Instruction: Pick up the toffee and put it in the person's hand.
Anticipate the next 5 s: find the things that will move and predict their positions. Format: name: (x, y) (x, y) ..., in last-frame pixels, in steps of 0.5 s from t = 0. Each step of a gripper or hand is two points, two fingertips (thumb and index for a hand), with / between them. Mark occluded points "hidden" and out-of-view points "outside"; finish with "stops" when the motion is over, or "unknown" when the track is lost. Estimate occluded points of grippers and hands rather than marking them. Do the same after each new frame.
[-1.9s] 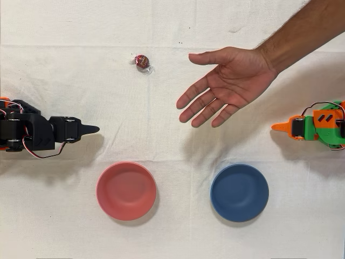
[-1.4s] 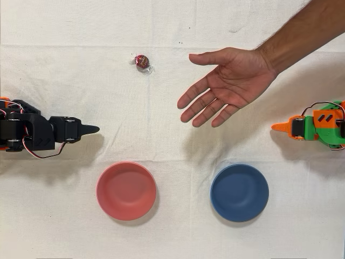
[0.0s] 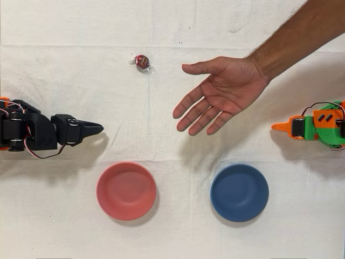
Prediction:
person's hand: (183, 67)/(174, 116) (186, 69)/(178, 118) (189, 71)/(182, 121) (191, 72)/(184, 122) (191, 71)/(183, 121) (190, 73)/(184, 123) (190, 73)/(183, 123) (188, 72)/(182, 122) stops
gripper: (101, 128)/(102, 128) (105, 128)/(107, 130) (120, 120)/(127, 122) (130, 106)/(141, 105) (142, 89)/(153, 86) (148, 73)/(159, 69) (142, 70)/(153, 65) (140, 66)/(151, 61) (138, 59)/(149, 54) stops

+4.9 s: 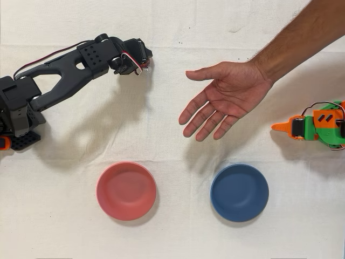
red wrapped toffee: (143, 62) (146, 68) (152, 76) (160, 89) (169, 104) (172, 108) (176, 111) (179, 114) hidden hidden hidden
person's hand: (187, 73)/(180, 122) (187, 72)/(181, 121) (187, 67)/(181, 120) (186, 63)/(180, 118) (185, 63)/(181, 119) (187, 79)/(177, 118) (189, 97)/(173, 117) (190, 114)/(170, 117) outside outside outside
gripper: (141, 58)/(150, 56) (144, 64)/(153, 62) (150, 70)/(159, 68) (157, 82)/(166, 81) (168, 97)/(177, 97) (183, 101)/(191, 101) (187, 101)/(194, 102) (177, 104)/(184, 104) (168, 105)/(176, 105) (157, 106)/(165, 106) (137, 122)/(137, 122)

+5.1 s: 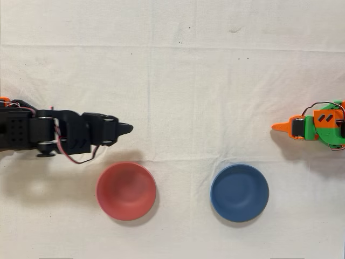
gripper: (133, 126)/(133, 126) (114, 134)/(114, 134) (101, 134)/(101, 134) (97, 134)/(97, 134) (95, 133)/(95, 133) (92, 131)/(92, 131) stops

